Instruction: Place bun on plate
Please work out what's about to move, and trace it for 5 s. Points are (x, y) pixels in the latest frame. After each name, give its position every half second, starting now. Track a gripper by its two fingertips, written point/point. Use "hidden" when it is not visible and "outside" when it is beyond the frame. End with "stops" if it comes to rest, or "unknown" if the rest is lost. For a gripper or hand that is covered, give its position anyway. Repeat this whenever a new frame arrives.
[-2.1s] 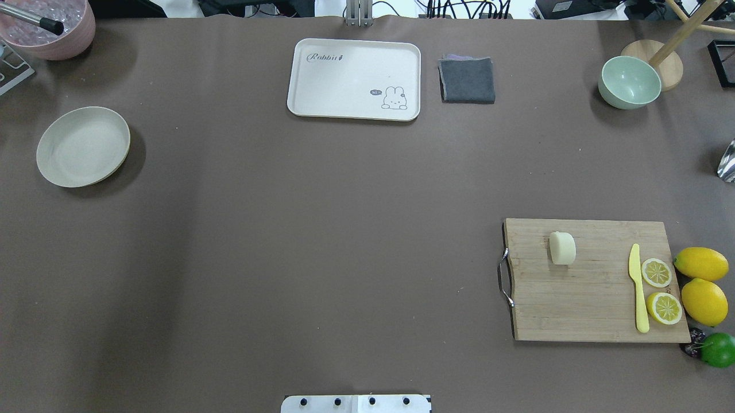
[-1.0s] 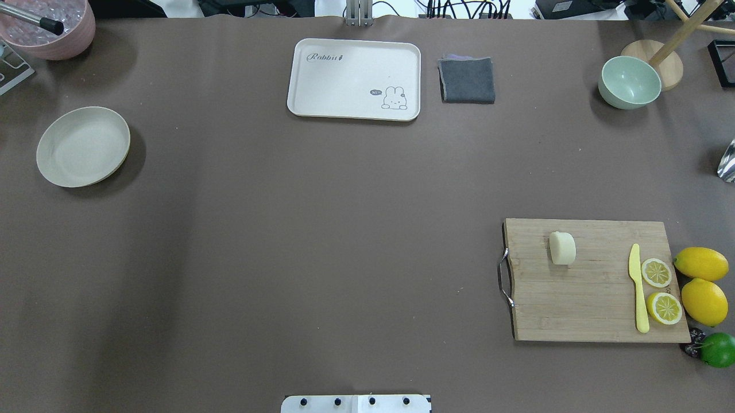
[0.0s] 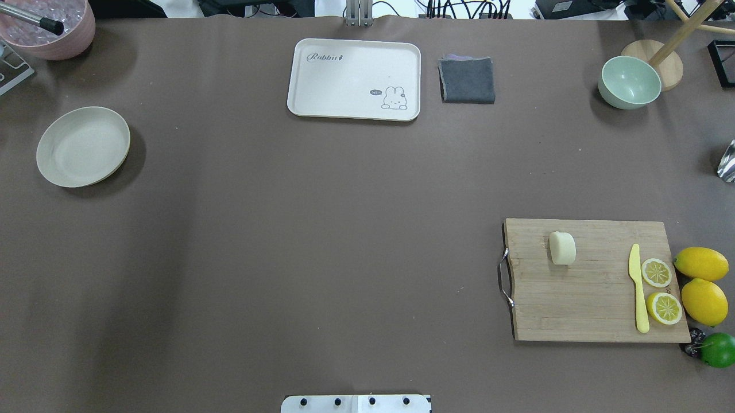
round cream plate: (84, 147) (84, 147) (84, 147) (84, 147) (84, 147) (84, 147) (84, 147) (84, 147) (91, 149) (155, 153) (260, 172)
robot's left gripper: outside outside outside outside (10, 155)/(44, 161) (21, 151)/(51, 156) (29, 150)/(54, 153) (38, 154)/(57, 156) (50, 151)/(52, 151) (102, 137)/(105, 137) (225, 180)/(227, 180)
robot's right gripper: outside outside outside outside outside outside outside outside outside outside (657, 193)/(699, 187)

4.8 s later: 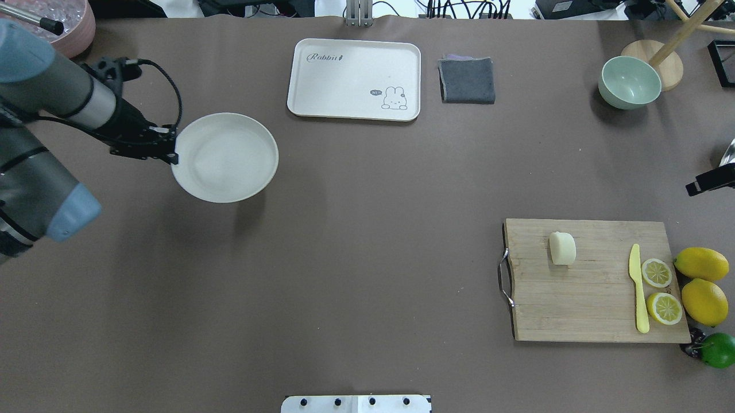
round cream plate: (225, 157) (311, 195) (364, 225) (372, 229) stops
white bun: (563, 248) (563, 248) (563, 248) (563, 248) (563, 248) (561, 247) (549, 233) (475, 227) (400, 221) (377, 227) (373, 233)
robot's left gripper: (175, 161)/(177, 160) (286, 211)/(288, 211) (319, 236)/(321, 236) (325, 238)/(327, 237) (322, 237)/(326, 236) (301, 234)/(332, 225) (286, 227)/(320, 217) (230, 226)/(271, 219) (173, 222)/(212, 220) (150, 221)/(189, 221) (150, 221)/(189, 220)
robot's right gripper: (696, 190)/outside (607, 206)/(650, 202) (571, 227)/(614, 223) (553, 241)/(596, 238) (545, 249)/(584, 247) (549, 250)/(568, 249) (543, 240)/(547, 240) (477, 222)/(481, 222) (391, 221)/(398, 221) (368, 228)/(381, 228) (368, 236)/(384, 236)

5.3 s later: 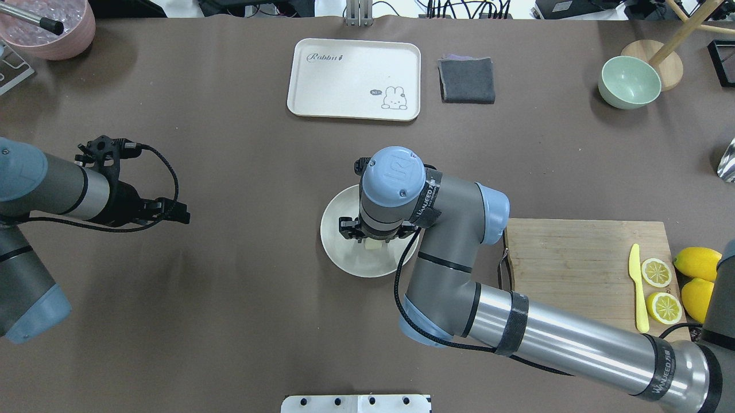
robot's left gripper: (149, 219)/(187, 218) (135, 209)/(174, 205) (56, 192)/(96, 193) outside outside outside outside outside outside stops
robot's right gripper: (362, 236)/(390, 235) (366, 209)/(409, 209) (467, 191)/(512, 183) (622, 174)/(664, 157) outside outside outside outside outside outside outside

